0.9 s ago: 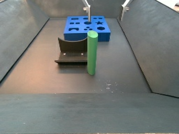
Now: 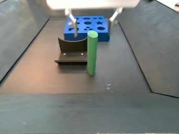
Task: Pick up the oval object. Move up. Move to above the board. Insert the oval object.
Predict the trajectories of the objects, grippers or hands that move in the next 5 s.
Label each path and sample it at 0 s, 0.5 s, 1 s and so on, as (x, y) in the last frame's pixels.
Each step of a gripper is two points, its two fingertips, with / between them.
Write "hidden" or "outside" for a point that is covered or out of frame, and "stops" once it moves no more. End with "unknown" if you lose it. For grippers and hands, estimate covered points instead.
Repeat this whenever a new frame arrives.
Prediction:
green oval peg: (92, 53) (91, 53) (91, 53) (91, 51) (89, 40) (84, 26) (86, 17) (91, 10) (97, 3) hidden hidden
gripper: (79, 35)/(107, 34) (85, 45)/(97, 44) (86, 46)/(98, 45) (85, 45)/(97, 45) (84, 37)/(97, 37) (77, 13)/(92, 14) outside outside outside outside outside

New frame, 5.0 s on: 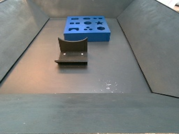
green oval peg: hidden hidden (91, 3) (92, 5) (92, 5) (91, 6) (90, 6) (88, 7) (87, 9) stops

